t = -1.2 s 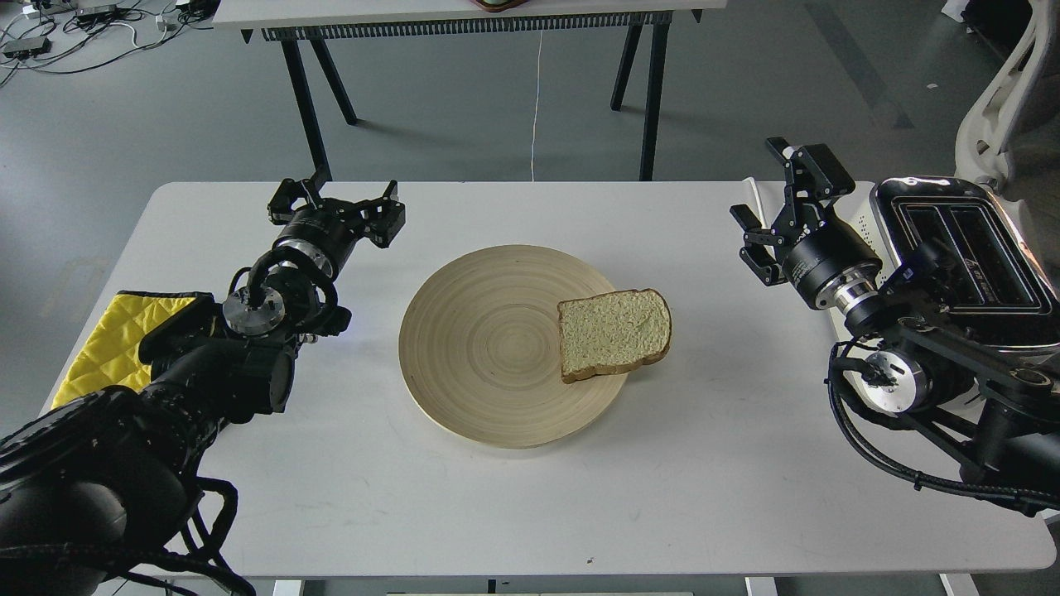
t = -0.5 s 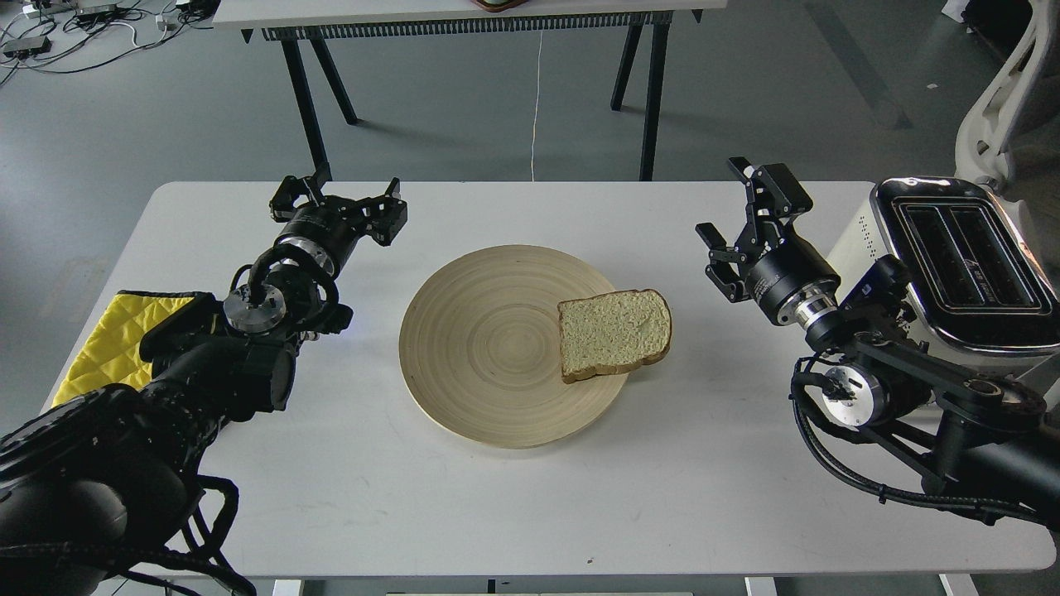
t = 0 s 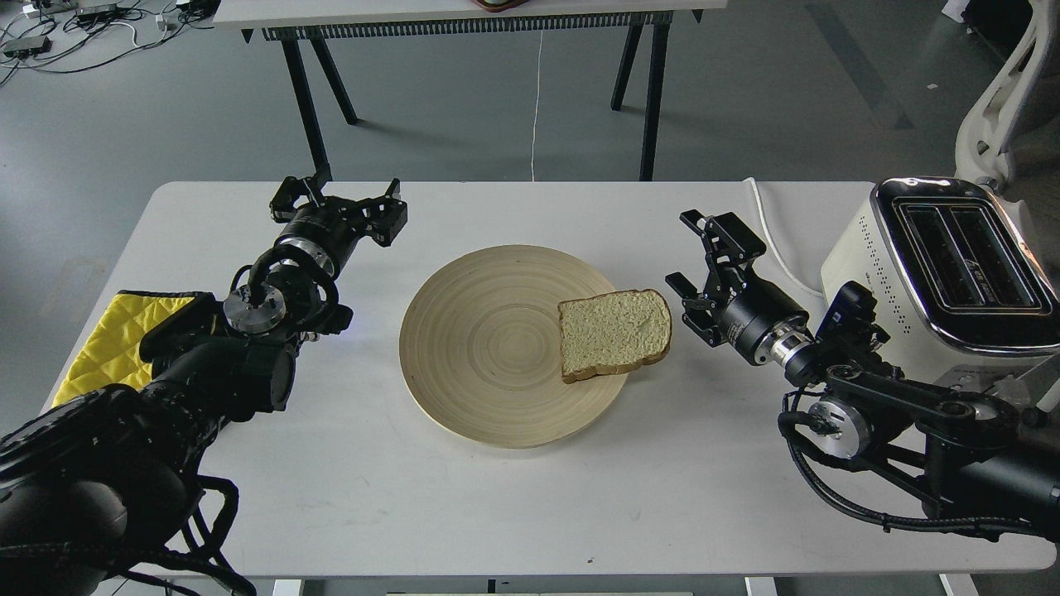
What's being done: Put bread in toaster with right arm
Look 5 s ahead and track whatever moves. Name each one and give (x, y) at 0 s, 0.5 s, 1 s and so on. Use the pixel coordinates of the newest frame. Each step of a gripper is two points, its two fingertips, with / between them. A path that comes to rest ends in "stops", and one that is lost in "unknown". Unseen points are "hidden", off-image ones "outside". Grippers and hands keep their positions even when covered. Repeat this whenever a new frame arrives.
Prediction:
slice of bread: (614, 334) (614, 334) (614, 334) (614, 334) (614, 334) (613, 333) (608, 327) (604, 322) (680, 236) (828, 126) (973, 110)
robot's right gripper: (684, 221)/(670, 278) (713, 232)/(704, 288) (712, 248)/(705, 303) (694, 273)/(691, 328) (662, 295)/(667, 344) (643, 311)/(649, 340) (639, 320)/(641, 331) (631, 310)/(631, 312) (668, 214)/(668, 215) (875, 79)/(876, 80) (1040, 75)/(1041, 75)

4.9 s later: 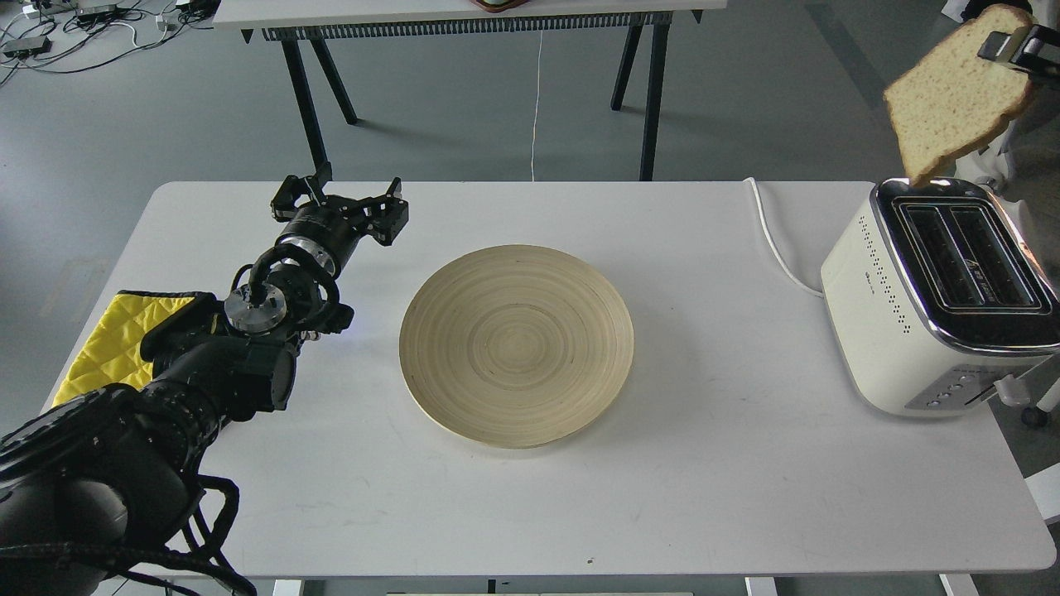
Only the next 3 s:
slice of bread: (959, 93) (1030, 179) (997, 210) (977, 215) (947, 240) (941, 248) hidden
robot's right gripper: (999, 60)/(1000, 61) outside (1024, 175)/(1026, 175) (1001, 184)/(1002, 185) (950, 214)/(998, 226) (929, 119)/(992, 147) outside/(762, 83)

